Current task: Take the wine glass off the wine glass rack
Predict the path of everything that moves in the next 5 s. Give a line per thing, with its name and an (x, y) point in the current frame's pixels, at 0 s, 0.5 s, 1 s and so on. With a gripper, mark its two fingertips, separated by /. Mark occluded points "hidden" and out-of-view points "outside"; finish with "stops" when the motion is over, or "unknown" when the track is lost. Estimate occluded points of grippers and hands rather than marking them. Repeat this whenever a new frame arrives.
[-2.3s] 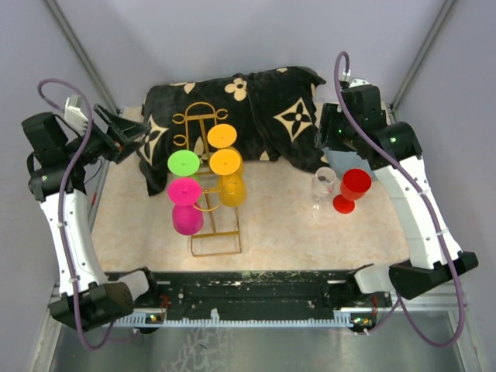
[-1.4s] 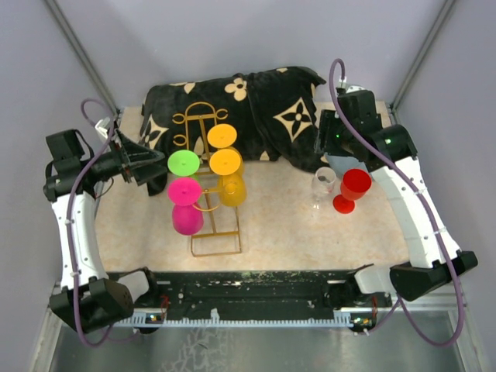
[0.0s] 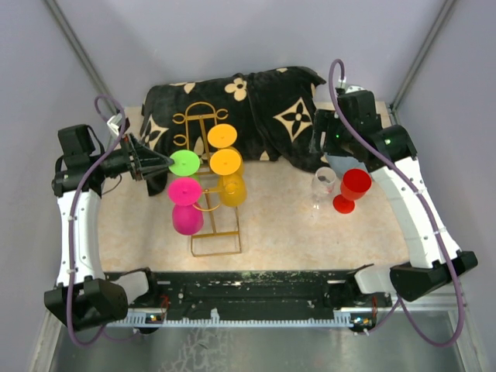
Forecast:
green wine glass: (186, 180) (188, 176) (190, 173) (188, 172) (185, 172) (181, 171) (178, 171) (160, 148) (139, 88) (218, 48) (308, 115)
robot's left gripper: (174, 163)/(174, 161) (174, 163)/(174, 163) (173, 160)/(173, 160) (171, 161)/(171, 161) (165, 161)/(165, 161) (159, 159)/(159, 159) (159, 162)/(159, 162) (142, 143)/(142, 143) (132, 86)/(132, 86) (214, 93)/(214, 93) (282, 156)/(282, 156)
robot's right gripper: (312, 145)/(336, 146) (310, 149)/(335, 151) (311, 150)/(335, 151) (311, 152)/(335, 154) (311, 153)/(335, 154) (308, 152)/(338, 154) (307, 154)/(338, 155) (306, 154)/(337, 155) (298, 138)/(329, 138) (312, 88)/(340, 95) (333, 84)/(352, 92)

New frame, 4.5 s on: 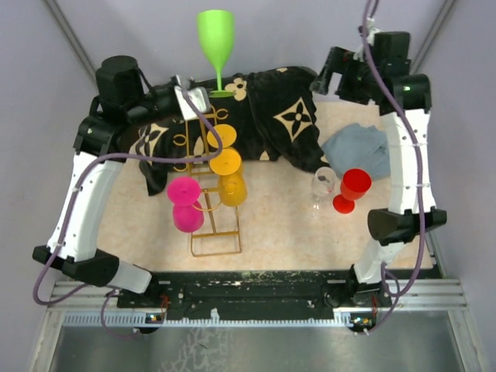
green wine glass: (217, 48) (307, 114) (311, 146) (315, 178) (327, 182) (345, 172) (364, 162) (392, 166) (394, 173) (383, 189) (383, 190)
robot's left gripper: (213, 93)/(213, 93) (281, 155)/(281, 155) (287, 186)/(287, 186) (279, 212)/(279, 212) (280, 219)/(280, 219) (285, 220)/(279, 224) (300, 179)/(289, 207) (265, 71)/(294, 117) (218, 56)/(259, 95) (219, 57)/(259, 97) (222, 60)/(261, 100)
robot's right gripper: (311, 88)/(339, 94) (333, 84)/(352, 92) (348, 111)/(373, 113) (336, 150)/(351, 149) (327, 189)/(336, 188) (326, 199)/(326, 199) (367, 153)/(367, 153) (405, 145)/(405, 145) (389, 163)/(389, 163) (378, 179)/(379, 179) (374, 179)/(379, 182)

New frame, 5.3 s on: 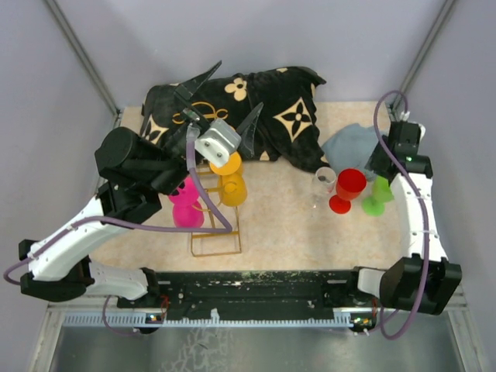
robot's left gripper: (224, 63)/(262, 102) (126, 51)/(168, 66) (120, 125)/(149, 121) (164, 172)/(173, 158) (172, 182)/(177, 171) (169, 185)/(173, 178) (170, 187)/(173, 182) (170, 191)/(173, 188) (171, 191)/(172, 190) (171, 189)/(171, 189) (171, 186)/(171, 186)
robot's right gripper: (374, 166)/(388, 173) (399, 119)/(421, 130) (378, 128)/(408, 141) (367, 145)/(395, 157) (365, 145)/(395, 157) (352, 147)/(382, 157) (349, 146)/(378, 155) stops

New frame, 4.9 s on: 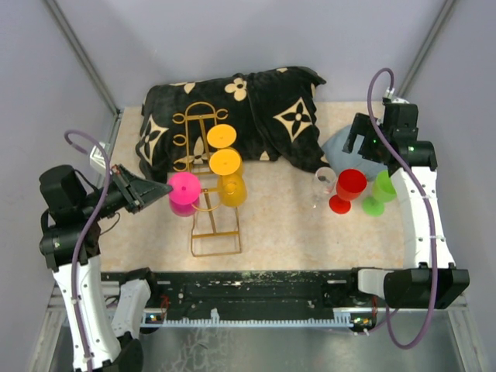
pink wine glass: (184, 196) (187, 198) (183, 200) (176, 201) (171, 201) (167, 202) (154, 176) (134, 134) (115, 93) (151, 96) (221, 129)
robot's left gripper: (171, 186)/(171, 186) (173, 185)/(173, 185) (171, 189)/(171, 189) (164, 189)/(164, 189) (160, 187)/(160, 187) (155, 187)/(155, 187) (154, 189)/(154, 189) (151, 189)/(151, 189) (131, 128)/(131, 128) (155, 62)/(155, 62) (232, 100)/(232, 100)
robot's right gripper: (346, 146)/(376, 154) (346, 146)/(376, 155) (344, 147)/(374, 155) (341, 148)/(371, 155) (340, 149)/(370, 156) (339, 147)/(368, 155) (339, 146)/(368, 154) (338, 146)/(367, 154) (337, 124)/(366, 131) (328, 105)/(356, 113) (346, 103)/(375, 114)

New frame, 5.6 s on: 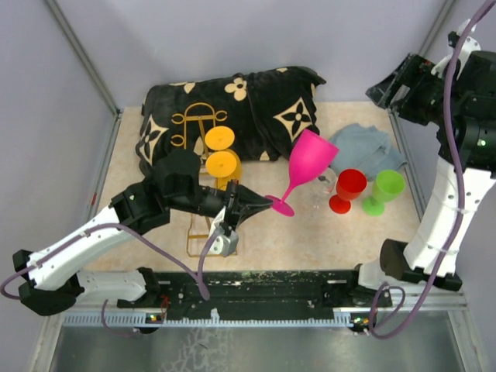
pink wine glass: (306, 168) (308, 177) (310, 186) (314, 198) (326, 160) (318, 143) (292, 152) (291, 164) (290, 174) (290, 185) (294, 187)
robot's left gripper: (272, 205)/(272, 205) (273, 219)/(273, 219) (275, 220)/(275, 220) (276, 219)/(275, 219) (279, 168)/(275, 197) (223, 74)/(258, 112) (169, 76)/(205, 87) (174, 95)/(206, 104) stops
robot's right gripper: (368, 92)/(394, 102) (335, 134)/(349, 136) (320, 167)/(330, 169) (319, 181)/(320, 181) (333, 147)/(333, 147) (318, 120)/(319, 120) (282, 139)/(282, 139) (286, 170)/(286, 170) (283, 171)/(284, 171) (280, 175)/(280, 175) (281, 180)/(286, 179)

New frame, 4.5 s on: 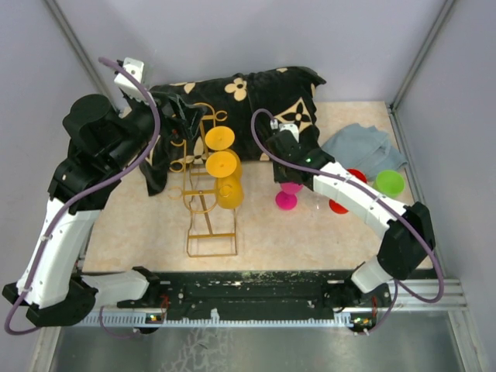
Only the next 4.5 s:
robot's left gripper: (172, 96)/(204, 106) (174, 97)/(206, 107) (174, 94)/(206, 104) (136, 88)/(157, 79) (142, 113)/(142, 95) (148, 125)/(146, 107) stops
robot's right gripper: (280, 174)/(281, 174) (281, 180)/(285, 179) (275, 158)/(286, 157) (275, 108)/(297, 110) (254, 117)/(261, 121) (242, 131)/(245, 135) (235, 131)/(238, 135) (232, 134)/(236, 139) (232, 136)/(236, 141) (228, 137)/(232, 141)

